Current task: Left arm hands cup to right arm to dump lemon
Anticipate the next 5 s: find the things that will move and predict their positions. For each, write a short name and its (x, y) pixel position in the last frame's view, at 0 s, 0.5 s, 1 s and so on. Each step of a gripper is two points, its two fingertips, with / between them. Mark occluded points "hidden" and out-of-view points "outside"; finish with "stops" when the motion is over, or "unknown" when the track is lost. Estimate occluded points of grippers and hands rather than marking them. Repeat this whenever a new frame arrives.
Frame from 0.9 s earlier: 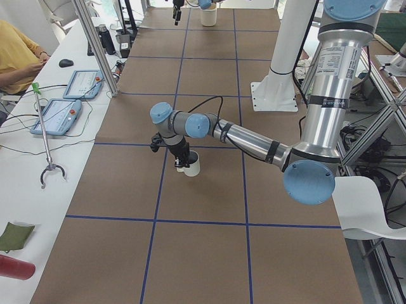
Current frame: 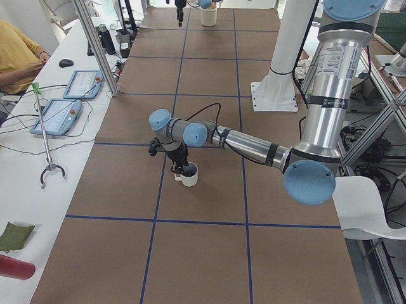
robot's left gripper: (184, 173)/(186, 167) (173, 171)/(179, 154) (161, 181)/(167, 162) (158, 193)/(164, 172) (157, 202)/(163, 180) (155, 205)/(161, 183) (156, 204)/(162, 183) (158, 199)/(164, 178) (161, 198)/(167, 176) (163, 190)/(170, 169) (163, 188)/(170, 167)
robot's right gripper: (181, 27)/(179, 21) (183, 22)/(181, 15) (188, 13)/(185, 6) (200, 9)/(197, 2) (206, 8)/(204, 2) stops

